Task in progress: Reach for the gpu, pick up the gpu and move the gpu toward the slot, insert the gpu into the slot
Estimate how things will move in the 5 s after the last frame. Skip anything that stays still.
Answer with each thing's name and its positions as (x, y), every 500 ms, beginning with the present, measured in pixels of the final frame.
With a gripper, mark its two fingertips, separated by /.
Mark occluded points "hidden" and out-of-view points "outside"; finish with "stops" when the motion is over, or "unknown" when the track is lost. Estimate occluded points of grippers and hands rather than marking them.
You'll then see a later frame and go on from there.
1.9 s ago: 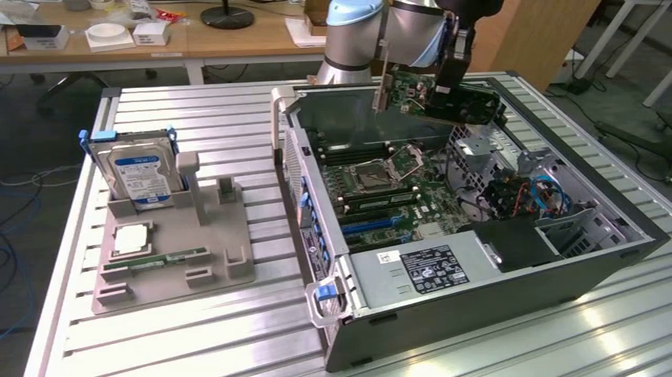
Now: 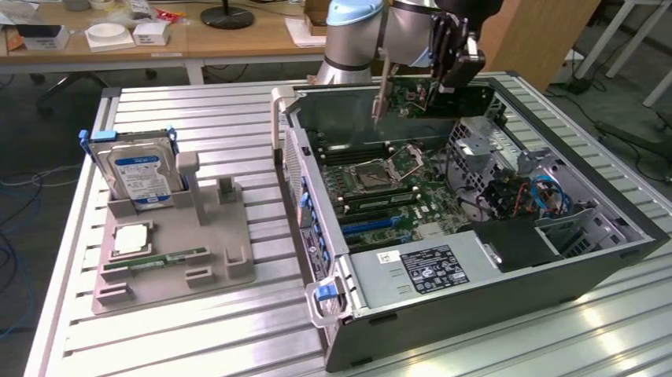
green graphics card: (435, 97) (434, 97) (433, 97) (432, 98) (432, 98) (431, 101) (429, 105) (427, 109) (426, 113) (423, 117) (421, 121)
black robot gripper: (429, 103)/(439, 94) (427, 104)/(436, 95) (426, 105)/(434, 95) (426, 105)/(434, 95) (426, 106)/(433, 96) (424, 108)/(432, 99) (423, 112)/(430, 103) (421, 117)/(428, 107) (420, 121)/(426, 110) (417, 125)/(423, 114) (414, 129)/(421, 119)

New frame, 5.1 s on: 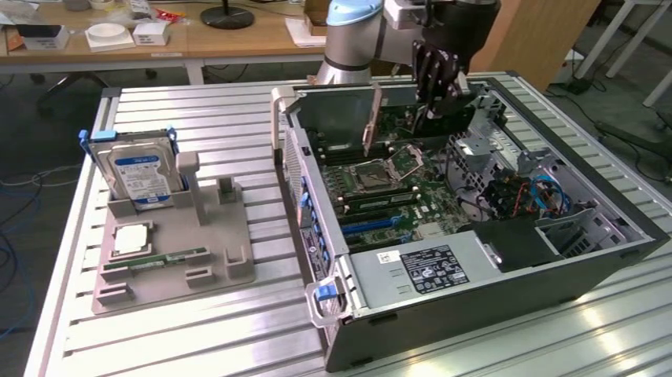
green graphics card: (420, 121) (417, 125) (414, 129) (411, 133) (408, 136) (404, 139) (400, 144) (397, 149) (398, 154) (396, 158) (394, 163)
black robot gripper: (414, 130)/(420, 119) (411, 134)/(417, 123) (408, 137)/(414, 127) (405, 141)/(411, 130) (403, 144)/(408, 133) (399, 148)/(403, 137) (394, 152)/(399, 142) (393, 157)/(397, 147) (395, 162)/(398, 152) (394, 167)/(396, 156) (392, 171)/(394, 160)

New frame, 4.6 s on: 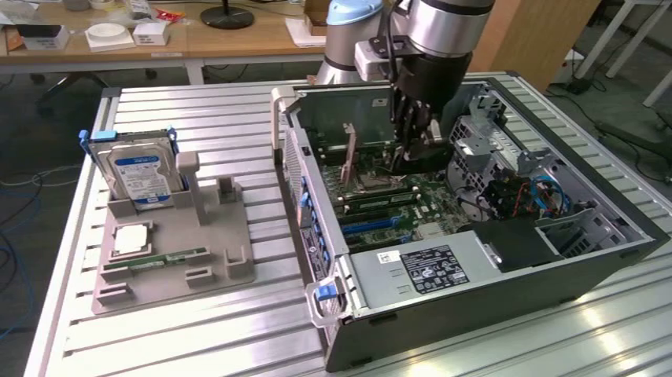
green graphics card: (396, 159) (394, 164) (392, 168) (391, 171) (388, 175) (385, 179) (383, 183) (381, 187) (380, 189) (379, 191) (377, 194)
black robot gripper: (394, 168)/(396, 157) (391, 171)/(394, 161) (389, 175)/(392, 165) (387, 178)/(390, 168) (384, 182)/(387, 171) (381, 186)/(384, 176) (379, 190)/(382, 180) (376, 194)/(380, 184) (375, 197)/(379, 186) (374, 200)/(377, 189) (372, 202)/(375, 192)

